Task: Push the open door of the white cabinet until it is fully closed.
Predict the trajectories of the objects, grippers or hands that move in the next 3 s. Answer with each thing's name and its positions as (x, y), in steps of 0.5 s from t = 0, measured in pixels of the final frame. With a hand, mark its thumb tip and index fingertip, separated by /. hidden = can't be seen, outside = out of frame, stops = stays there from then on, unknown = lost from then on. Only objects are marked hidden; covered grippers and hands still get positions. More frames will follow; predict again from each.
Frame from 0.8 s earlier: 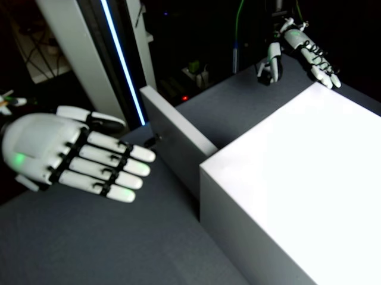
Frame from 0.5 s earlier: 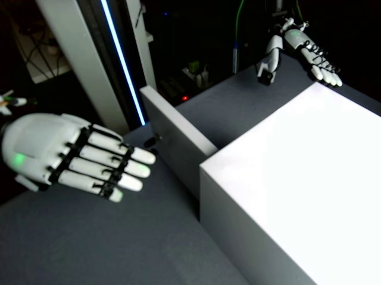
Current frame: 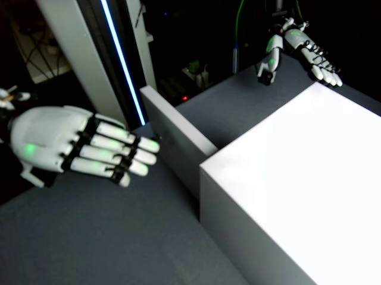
white cabinet door: (177, 144) (183, 141) (201, 138) (219, 135) hidden hidden hidden
left robot hand: (127, 134)/(158, 148) (141, 121)/(171, 135) (160, 118)/(191, 126) (179, 114)/(210, 118) (189, 114)/(221, 116) (194, 116)/(228, 118) (199, 118)/(235, 120)
right robot hand: (270, 76)/(321, 80) (271, 76)/(323, 78) (274, 72)/(325, 76) (277, 69)/(328, 74) (278, 67)/(329, 73) (278, 66)/(330, 71) (278, 65)/(331, 70)

